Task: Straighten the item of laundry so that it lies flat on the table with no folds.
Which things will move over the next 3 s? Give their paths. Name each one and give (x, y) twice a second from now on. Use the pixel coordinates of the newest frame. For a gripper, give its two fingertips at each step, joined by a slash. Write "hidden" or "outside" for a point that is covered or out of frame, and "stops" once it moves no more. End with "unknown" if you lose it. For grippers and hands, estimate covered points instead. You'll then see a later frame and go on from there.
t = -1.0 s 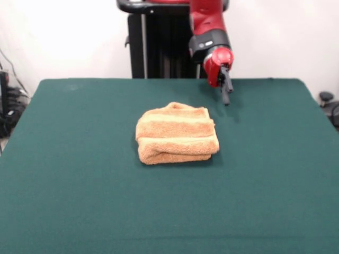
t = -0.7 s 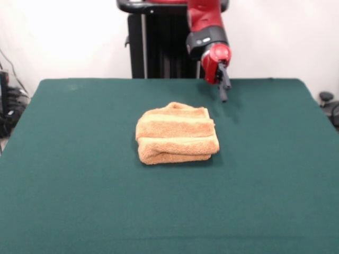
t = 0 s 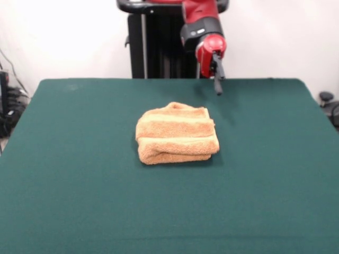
gripper: (222, 92)/(224, 81) (219, 92)/(220, 81) (219, 91)/(221, 80) (219, 91)/(221, 79) (214, 93)/(216, 82) (221, 94)/(224, 82) (223, 100)/(226, 89)

